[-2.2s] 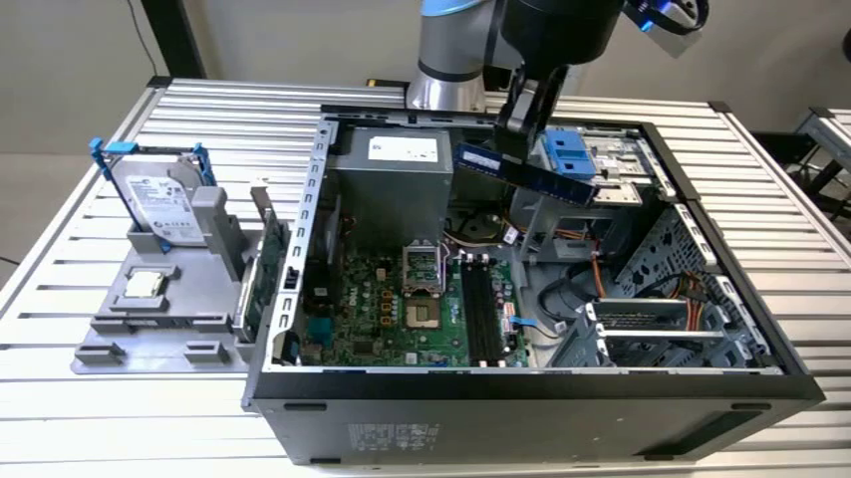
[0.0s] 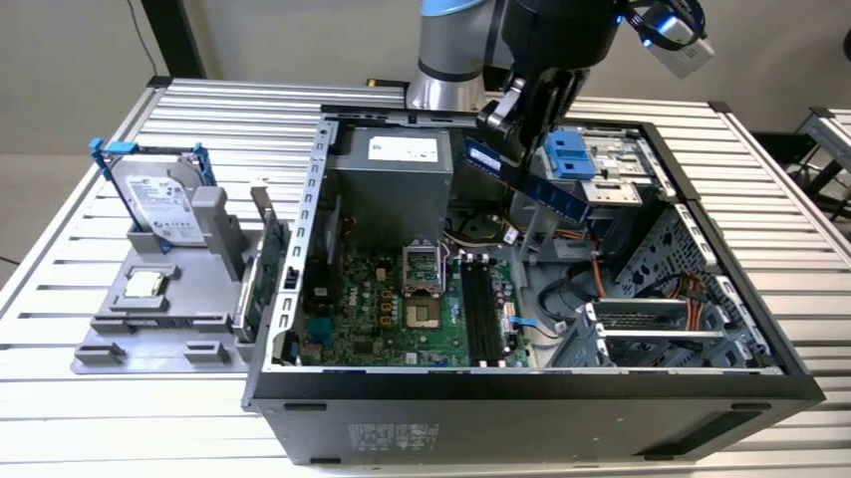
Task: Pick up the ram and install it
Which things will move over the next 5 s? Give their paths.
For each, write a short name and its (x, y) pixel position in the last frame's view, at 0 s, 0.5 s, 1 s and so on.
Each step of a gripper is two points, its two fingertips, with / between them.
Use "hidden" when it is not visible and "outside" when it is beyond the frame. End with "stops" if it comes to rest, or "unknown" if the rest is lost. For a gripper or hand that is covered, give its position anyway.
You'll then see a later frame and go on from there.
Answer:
blue RAM stick: (525, 179) (525, 181) (525, 183) (525, 185) (525, 186) (523, 188) (523, 191) (523, 194) stops

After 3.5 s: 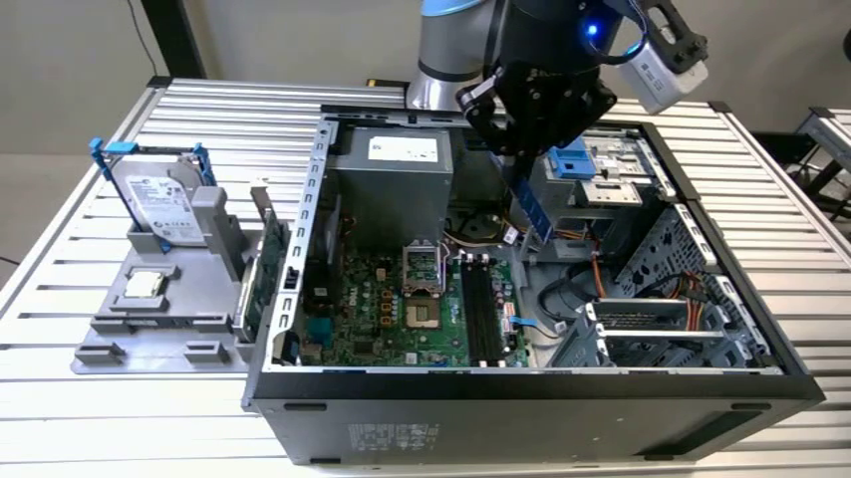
blue RAM stick: (523, 194) (523, 195) (524, 197) (525, 198) (526, 202) (527, 205) (526, 207) (526, 213) (525, 218) (523, 222) (522, 227)
gripper: (513, 183)/(513, 183) (513, 184)/(513, 184) (513, 184)/(513, 184) (515, 185)/(515, 185) (519, 190)/(519, 190) (520, 194)/(520, 194) (520, 195)/(520, 195) (518, 200)/(518, 200) (517, 205)/(517, 205) (516, 208)/(516, 208) (514, 212)/(514, 212)

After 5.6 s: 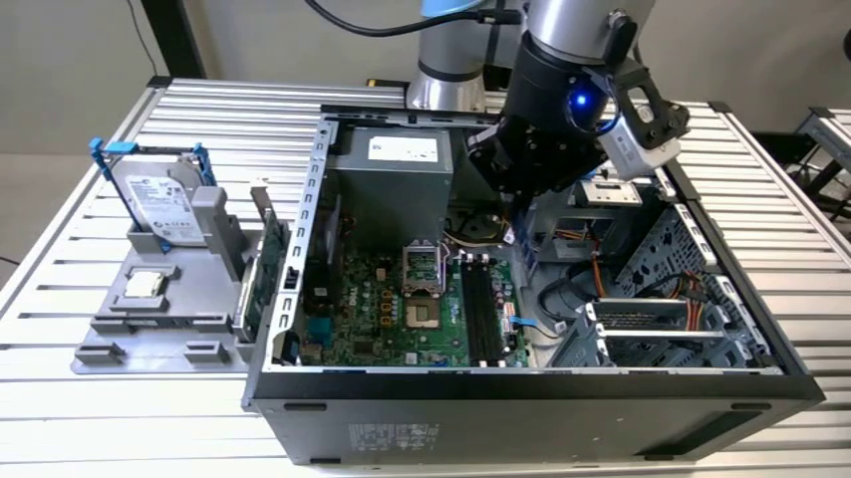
blue RAM stick: (520, 232) (519, 236) (518, 239) (516, 242) (516, 242) (516, 243) (515, 245) (515, 248) (512, 252) (509, 256) (508, 260)
gripper: (513, 216)/(513, 216) (513, 220)/(513, 220) (513, 222)/(513, 222) (512, 225)/(512, 225) (511, 226)/(511, 226) (511, 227)/(511, 227) (511, 228)/(511, 228) (509, 232)/(509, 232) (508, 237)/(508, 237) (507, 241)/(507, 241) (506, 246)/(506, 246)

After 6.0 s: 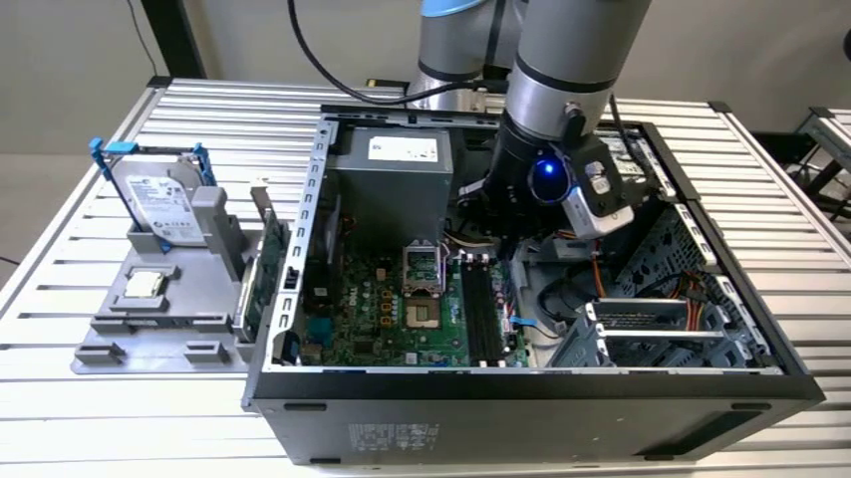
blue RAM stick: (505, 268) (503, 273) (501, 278) (500, 282) (500, 286) (501, 290) (501, 293) (501, 296) stops
gripper: (503, 254)/(503, 254) (502, 260)/(502, 260) (500, 265)/(500, 265) (500, 269)/(500, 269) (500, 275)/(500, 275) (500, 280)/(500, 280) (499, 283)/(499, 283) (499, 285)/(499, 285) stops

